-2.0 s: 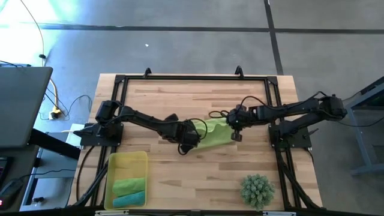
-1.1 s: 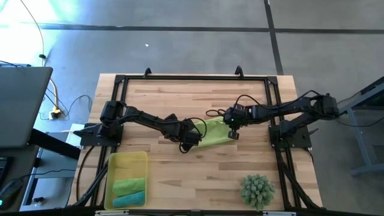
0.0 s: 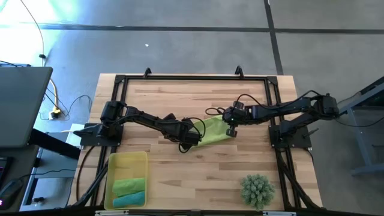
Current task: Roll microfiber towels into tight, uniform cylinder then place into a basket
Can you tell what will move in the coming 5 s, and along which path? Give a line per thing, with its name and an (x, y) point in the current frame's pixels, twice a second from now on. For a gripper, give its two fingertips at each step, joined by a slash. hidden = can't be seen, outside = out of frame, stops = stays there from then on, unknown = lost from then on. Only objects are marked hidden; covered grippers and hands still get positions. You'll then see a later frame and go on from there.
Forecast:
robot's left gripper: (180, 128)/(180, 128) (180, 128)/(180, 128) (180, 128)/(180, 128) (179, 124)/(181, 127) (183, 134)/(185, 138) (184, 141)/(186, 144) (207, 159)/(208, 162) (197, 149)/(198, 152) (200, 154)/(201, 157) (208, 158)/(209, 160) (206, 129)/(207, 131)
robot's right gripper: (226, 119)/(226, 119) (226, 120)/(226, 117) (224, 127)/(226, 122) (226, 131)/(228, 126) (226, 129)/(228, 124) (225, 126)/(227, 122) (218, 115)/(220, 111) (217, 131)/(219, 126) (221, 128)/(223, 123) (219, 124)/(221, 119) (222, 142)/(223, 137)

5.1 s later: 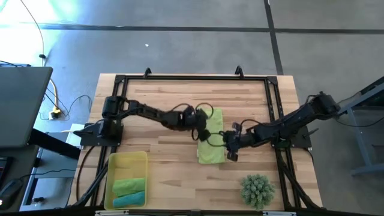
robot's left gripper: (205, 122)/(206, 124) (201, 114)/(203, 116) (198, 111)/(200, 113) (197, 111)/(199, 113) (205, 133)/(205, 135) (205, 161)/(203, 166) (204, 160)/(203, 166) (201, 159)/(201, 165) (201, 159)/(200, 165) (201, 157)/(201, 164) (200, 163)/(200, 169)
robot's right gripper: (223, 145)/(224, 140) (218, 151)/(219, 146) (217, 152)/(218, 146) (218, 152)/(219, 146) (225, 156)/(224, 150) (226, 161)/(225, 156) (227, 166)/(225, 161) (227, 167)/(225, 162) (225, 163)/(222, 159) stops

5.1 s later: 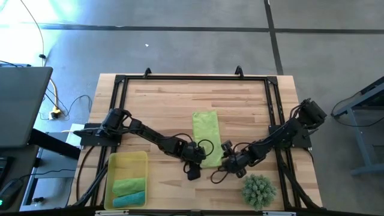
robot's left gripper: (200, 164)/(201, 170) (201, 163)/(201, 169) (199, 164)/(197, 170) (200, 162)/(198, 168) (198, 169)/(198, 169) (200, 172)/(200, 172) (201, 167)/(201, 167) (195, 159)/(195, 159) stops
robot's right gripper: (224, 163)/(221, 158) (223, 162)/(222, 159) (224, 163)/(223, 163) (224, 163)/(224, 163) (223, 165)/(223, 165) (223, 166)/(223, 166) (223, 165)/(223, 165) (220, 158)/(220, 158) (223, 167)/(221, 162) (216, 163)/(215, 159) (216, 159)/(215, 154)

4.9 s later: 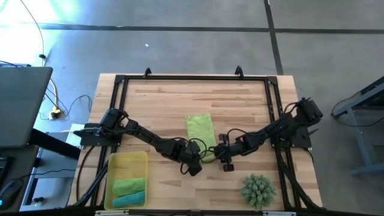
robot's left gripper: (195, 157)/(195, 158) (192, 153)/(194, 156) (196, 150)/(198, 156) (197, 156)/(197, 163) (193, 154)/(194, 162) (194, 157)/(194, 159) (197, 161)/(197, 162) (197, 166)/(198, 167) (199, 167)/(199, 168) (199, 168)/(199, 168) (195, 159)/(195, 159)
robot's right gripper: (215, 158)/(215, 153) (217, 159)/(216, 155) (217, 159)/(216, 155) (217, 159)/(217, 155) (217, 159)/(216, 155) (219, 163)/(217, 158) (218, 160)/(216, 156) (220, 160)/(220, 159) (221, 165)/(221, 165) (220, 165)/(220, 165) (217, 158)/(217, 157)

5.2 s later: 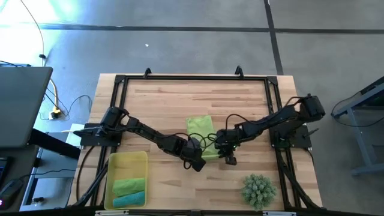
robot's left gripper: (195, 159)/(195, 160) (195, 160)/(195, 160) (196, 162)/(196, 163) (196, 169)/(197, 169) (197, 166)/(197, 166) (195, 161)/(197, 163) (199, 169)/(198, 173) (198, 166)/(198, 170) (195, 155)/(195, 159) stops
robot's right gripper: (219, 158)/(218, 155) (220, 157)/(217, 153) (217, 160)/(215, 156) (219, 166)/(219, 166) (218, 162)/(218, 162) (216, 158)/(216, 158) (216, 159)/(216, 159) (215, 159)/(215, 159) (215, 159)/(215, 159) (217, 158)/(216, 155) (218, 160)/(217, 156)

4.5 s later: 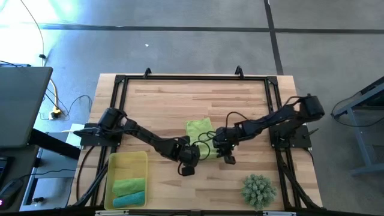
light green microfiber towel: (202, 139) (202, 139) (203, 140) (203, 140) (202, 140) (203, 139) (203, 139) (203, 139) (203, 140) (203, 147) (206, 152)
robot's left gripper: (193, 155)/(194, 158) (193, 156)/(193, 160) (194, 157)/(195, 160) (194, 157)/(195, 160) (194, 157)/(195, 160) (194, 157)/(195, 161) (196, 158)/(197, 162) (200, 156)/(200, 165) (198, 155)/(199, 164) (197, 163)/(197, 164) (200, 174)/(200, 174)
robot's right gripper: (217, 158)/(216, 155) (218, 160)/(217, 156) (219, 154)/(216, 149) (219, 164)/(217, 159) (216, 157)/(214, 152) (219, 158)/(216, 150) (218, 154)/(218, 153) (218, 154)/(218, 154) (218, 154)/(218, 154) (220, 159)/(220, 159) (222, 167)/(222, 167)

